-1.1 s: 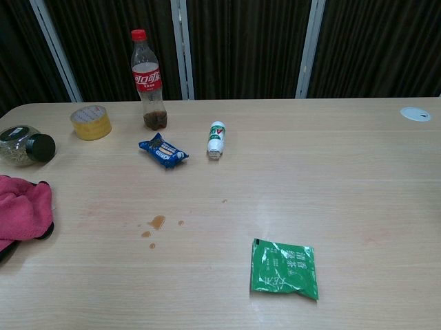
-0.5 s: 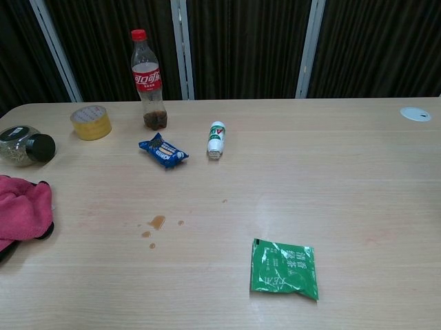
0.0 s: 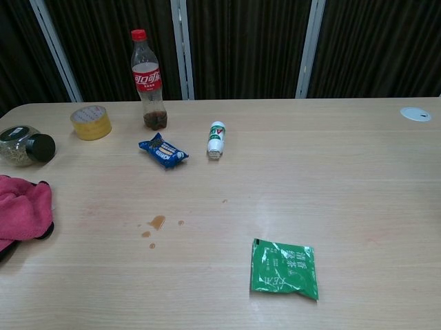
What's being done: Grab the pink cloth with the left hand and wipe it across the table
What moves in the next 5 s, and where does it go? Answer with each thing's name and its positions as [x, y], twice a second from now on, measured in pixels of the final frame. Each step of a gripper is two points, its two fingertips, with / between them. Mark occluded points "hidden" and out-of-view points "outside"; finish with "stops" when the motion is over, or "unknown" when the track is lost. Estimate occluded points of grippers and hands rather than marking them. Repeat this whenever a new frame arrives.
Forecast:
pink cloth: [15, 212] [15, 212] [15, 212] [18, 211] [29, 214] [62, 209] [125, 219] [181, 246] [147, 222] [103, 203] [166, 218]
left gripper: outside outside outside [0, 217]/[12, 171] [0, 208]/[11, 188] [37, 201]/[48, 180] [105, 211]/[114, 187] [158, 241]/[168, 214] [118, 213]/[126, 191] [77, 198]/[84, 176] [151, 210]/[156, 186]

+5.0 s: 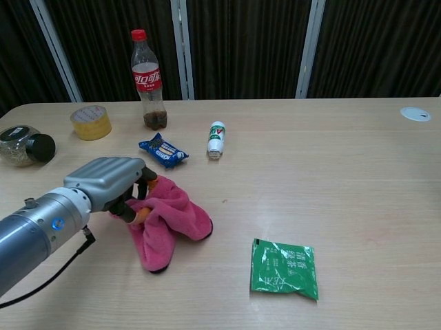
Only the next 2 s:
pink cloth: [166, 218] [184, 221] [108, 170] [58, 165] [60, 200]
left gripper: [151, 210]/[156, 186] [162, 210]/[167, 186] [86, 158]/[92, 136] [32, 147]/[45, 116] [24, 173]/[55, 109]

